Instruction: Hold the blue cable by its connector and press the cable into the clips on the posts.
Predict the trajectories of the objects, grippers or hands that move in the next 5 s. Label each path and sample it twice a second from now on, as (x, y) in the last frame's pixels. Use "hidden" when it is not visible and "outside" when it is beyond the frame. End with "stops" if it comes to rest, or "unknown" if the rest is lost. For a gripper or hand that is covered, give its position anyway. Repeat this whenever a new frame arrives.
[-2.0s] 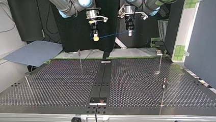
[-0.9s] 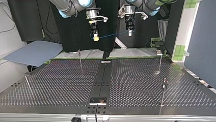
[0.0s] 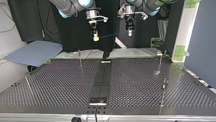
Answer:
blue cable: (124, 33) (124, 33) (124, 33) (125, 32) (126, 32) (127, 31) (127, 30) (127, 30) (128, 30) (128, 33) (129, 36)
robot's left gripper: (130, 35) (130, 35) (130, 35) (130, 35) (130, 35) (130, 33) (130, 32) (131, 31) (136, 31) (136, 36) (140, 38)
robot's right gripper: (97, 39) (97, 39) (97, 39) (97, 39) (102, 32) (102, 32) (102, 32) (102, 29) (97, 32) (97, 37) (94, 42)

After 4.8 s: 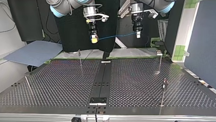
blue cable: (128, 35) (129, 38) (131, 42) (133, 46) (136, 51) (140, 57) (145, 62) (148, 67) (150, 69) (148, 70) (147, 71)
robot's left gripper: (139, 37) (141, 41) (144, 45) (147, 49) (152, 55) (163, 62) (172, 68) (183, 79) (184, 81) (179, 81) (181, 83)
robot's right gripper: (95, 40) (94, 46) (98, 51) (99, 52) (100, 57) (103, 63) (106, 67) (111, 68) (112, 69) (109, 70) (107, 71)

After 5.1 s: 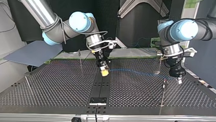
blue cable: (146, 71) (146, 72) (146, 74) (146, 76) (146, 77) (146, 76) (147, 76) (147, 79) (144, 75) (143, 72) (143, 71)
robot's left gripper: (180, 83) (180, 84) (185, 88) (187, 93) (187, 95) (186, 96) (185, 96) (187, 91) (177, 86) (174, 77) (174, 71)
robot's right gripper: (106, 72) (102, 74) (99, 76) (96, 83) (96, 87) (99, 86) (101, 85) stops

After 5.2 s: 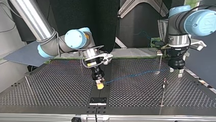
blue cable: (143, 70) (142, 72) (142, 73) (142, 72) (142, 72) (142, 72) (142, 72) (141, 72) (139, 70) (136, 68) (130, 63)
robot's left gripper: (176, 74) (173, 77) (172, 78) (172, 78) (172, 78) (171, 78) (169, 78) (169, 77) (167, 76) (155, 68) (140, 63)

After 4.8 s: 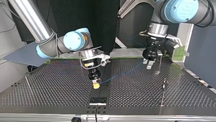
blue cable: (134, 66) (125, 59) (118, 55) (117, 55) (116, 54) stops
robot's left gripper: (147, 65) (129, 59) (125, 56) (125, 62) (124, 67) (124, 69) (126, 71) (124, 72) (122, 72) (122, 73) (120, 73)
robot's right gripper: (98, 84) (98, 84) (98, 84) (98, 84) (98, 83) (98, 83) (99, 83) (99, 83) (100, 83) (101, 82) (102, 82)

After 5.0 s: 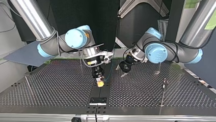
blue cable: (116, 53) (116, 53) (116, 53) (116, 53) (116, 53) (117, 53) (117, 54) (117, 54) (118, 54) (119, 55) (125, 59)
robot's left gripper: (120, 73) (120, 71) (120, 71) (116, 71) (114, 70) (111, 70) (111, 73) (111, 72) (113, 72) (115, 73) (122, 77)

